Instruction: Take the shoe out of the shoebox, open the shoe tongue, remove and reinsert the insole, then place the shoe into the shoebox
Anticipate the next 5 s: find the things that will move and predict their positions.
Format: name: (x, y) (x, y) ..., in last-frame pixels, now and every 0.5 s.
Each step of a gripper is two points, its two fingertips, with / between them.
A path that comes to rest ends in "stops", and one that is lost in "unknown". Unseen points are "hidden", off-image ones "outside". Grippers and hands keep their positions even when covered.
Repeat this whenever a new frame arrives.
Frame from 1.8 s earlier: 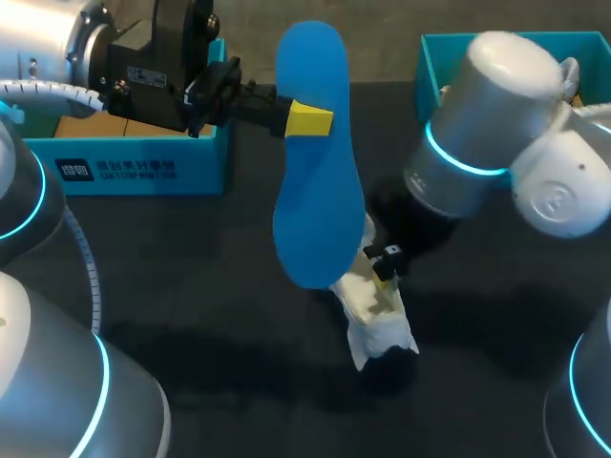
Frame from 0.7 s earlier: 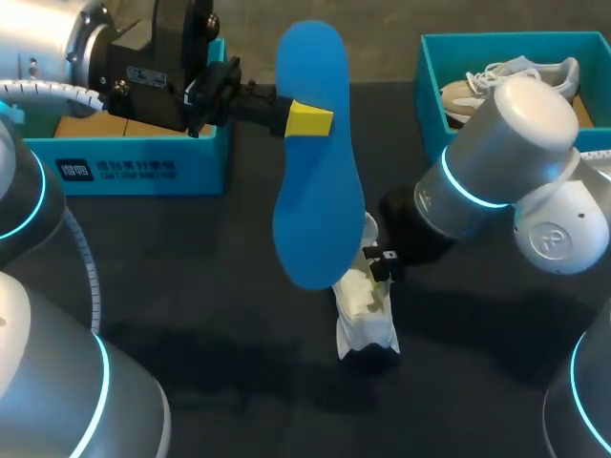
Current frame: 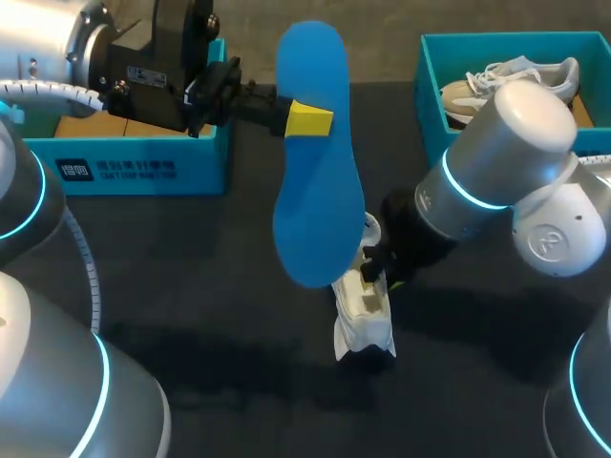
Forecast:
black and blue insole: (317, 161) (317, 161) (317, 161) (317, 161) (317, 164) (305, 127) (312, 106) (316, 105) (324, 123) (318, 140) (311, 155)
robot's left gripper: (331, 120)/(331, 122) (331, 120)/(331, 122) (331, 120)/(331, 122) (331, 120)/(331, 122) (331, 120)/(331, 122) (312, 87)/(311, 90) (328, 89)/(326, 93) (329, 83)/(328, 88) (346, 126)/(344, 130) (339, 148)/(338, 151) (316, 162)/(315, 164)
robot's right gripper: (364, 286)/(384, 286) (368, 262)/(406, 263) (398, 252)/(428, 257) (413, 209)/(426, 236) (419, 203)/(424, 236) (417, 198)/(420, 232) stops

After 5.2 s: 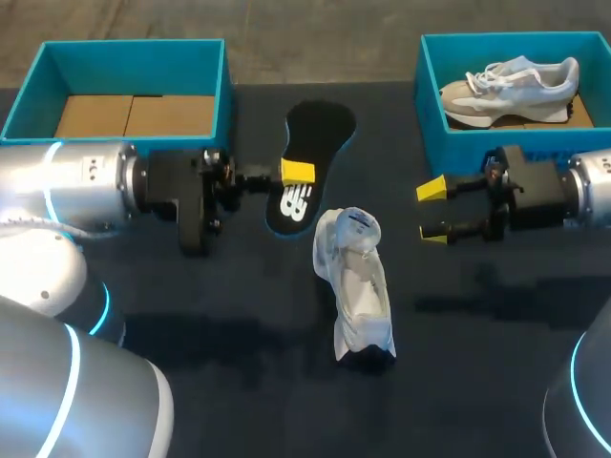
black and blue insole: (310, 165) (312, 183) (317, 197) (329, 202) (341, 207) (341, 205) (344, 198) (349, 198) (351, 199) (352, 198) (352, 194)
robot's left gripper: (314, 175)/(314, 177) (315, 196)/(315, 197) (316, 220)/(317, 221) (332, 220)/(333, 220) (347, 227)/(347, 227) (350, 226)/(350, 227) (356, 218)/(356, 218) (362, 217)/(361, 217) stops
robot's right gripper: (418, 198)/(421, 232) (417, 198)/(420, 231) (418, 191)/(420, 225) (402, 170)/(404, 202) (388, 162)/(389, 193) (374, 155)/(376, 182) (372, 165)/(373, 185) (364, 172)/(365, 188) (361, 177)/(362, 189) (360, 181)/(360, 189) (358, 185)/(358, 187)

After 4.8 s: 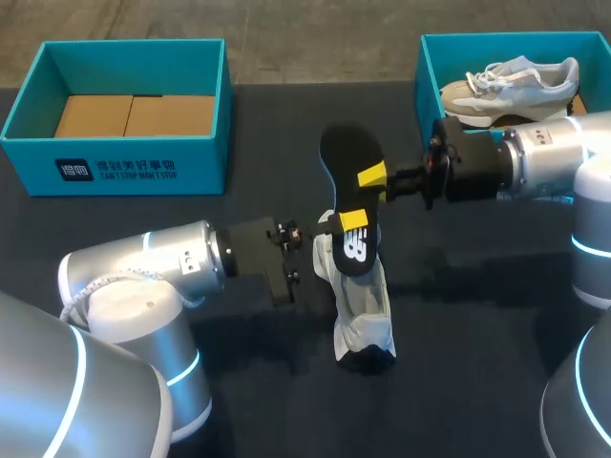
black and blue insole: (352, 197) (352, 192) (356, 196) (359, 208) (354, 216) (349, 224) stops
robot's left gripper: (366, 218)/(365, 218) (367, 220)/(367, 220) (360, 214)/(353, 224) (315, 181)/(295, 210) (287, 175)/(259, 205) (281, 120)/(240, 159) (289, 107)/(236, 143) (331, 91)/(273, 118) (359, 106)/(296, 116) (374, 115)/(311, 116) (387, 108)/(323, 114)
robot's right gripper: (358, 183)/(359, 189) (358, 186)/(358, 187) (362, 191)/(362, 193) (363, 205)/(363, 206) (360, 208)/(360, 209) (353, 220)/(354, 221) stops

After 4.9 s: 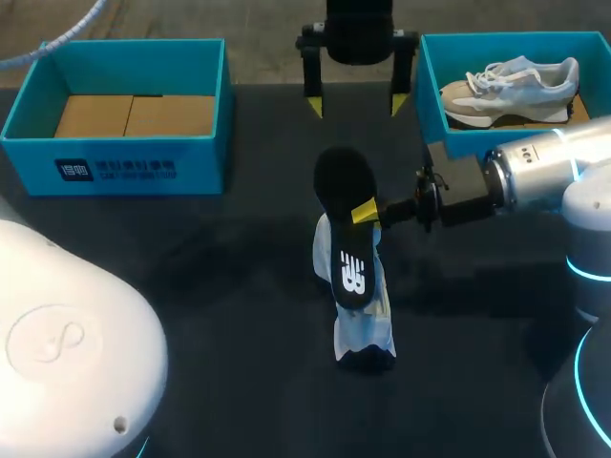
black and blue insole: (348, 224) (348, 224) (348, 224) (348, 224) (348, 223) (348, 223) (345, 224) (338, 228) stops
robot's left gripper: (388, 109)/(325, 113) (370, 116)/(306, 131) (340, 128)/(285, 153) (308, 127)/(269, 163) (285, 148)/(258, 188) (283, 170)/(272, 210) (304, 169)/(306, 208) (319, 179)/(321, 206) (331, 183)/(332, 201) (335, 188)/(335, 199) (341, 191)/(341, 194)
robot's right gripper: (353, 220)/(353, 221) (353, 220)/(353, 221) (353, 220)/(353, 221) (353, 220)/(353, 221) (353, 220)/(353, 221) (353, 220)/(353, 221) (348, 219)/(349, 220) (341, 224)/(341, 225) stops

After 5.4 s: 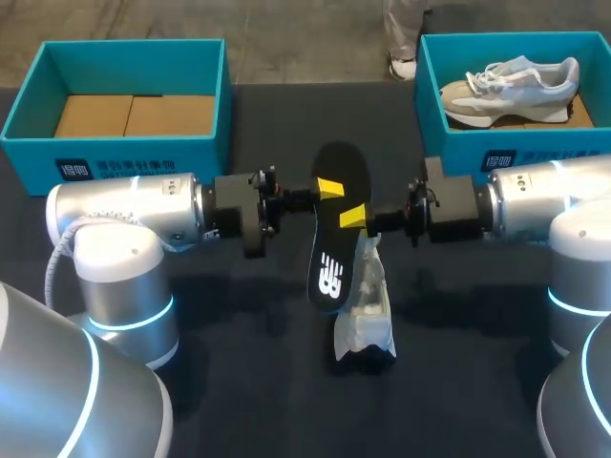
black and blue insole: (338, 224) (334, 232) (314, 253) (289, 281) (285, 300) (288, 318) (289, 339) (297, 334) (311, 333) (322, 331) (335, 332)
robot's left gripper: (343, 192)/(342, 194) (340, 197)/(340, 199) (322, 215)/(322, 218) (301, 253)/(301, 256) (295, 254)/(295, 257) (308, 294)/(307, 297) (307, 296)/(306, 299) (316, 293)/(316, 297) (328, 293)/(327, 297) (340, 302)/(340, 306) (352, 303)/(352, 307)
robot's right gripper: (340, 224)/(340, 225) (346, 219)/(354, 242) (379, 228)/(396, 249) (426, 238)/(438, 247) (431, 250)/(441, 250) (473, 288)/(474, 266) (478, 297)/(480, 268) (475, 318)/(476, 275) (465, 327)/(470, 282) (448, 344)/(450, 297) (432, 339)/(433, 295)

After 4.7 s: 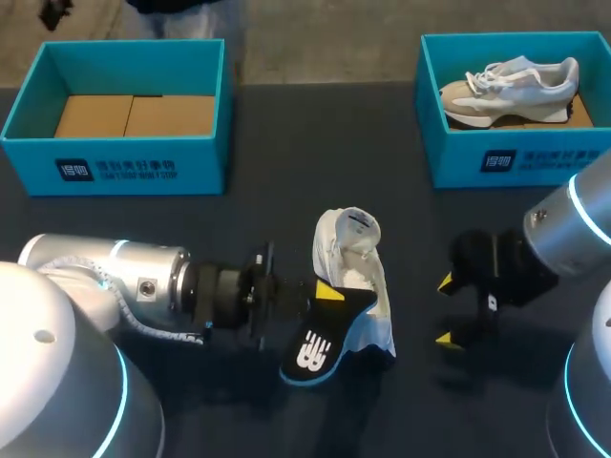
black and blue insole: (327, 330) (340, 334) (344, 334) (348, 334) (351, 332) (355, 331) (358, 329) (358, 327) (350, 325) (347, 322) (345, 320)
robot's left gripper: (344, 301)/(343, 305) (354, 305)/(353, 309) (356, 305)/(356, 309) (358, 301)/(358, 305) (361, 303)/(361, 306) (363, 307)/(363, 311) (368, 307)/(368, 311) (363, 303)/(363, 307) (353, 302)/(353, 306) (348, 301)/(348, 304) (346, 298)/(347, 302)
robot's right gripper: (442, 342)/(443, 296) (425, 334)/(427, 291) (414, 326)/(417, 282) stops

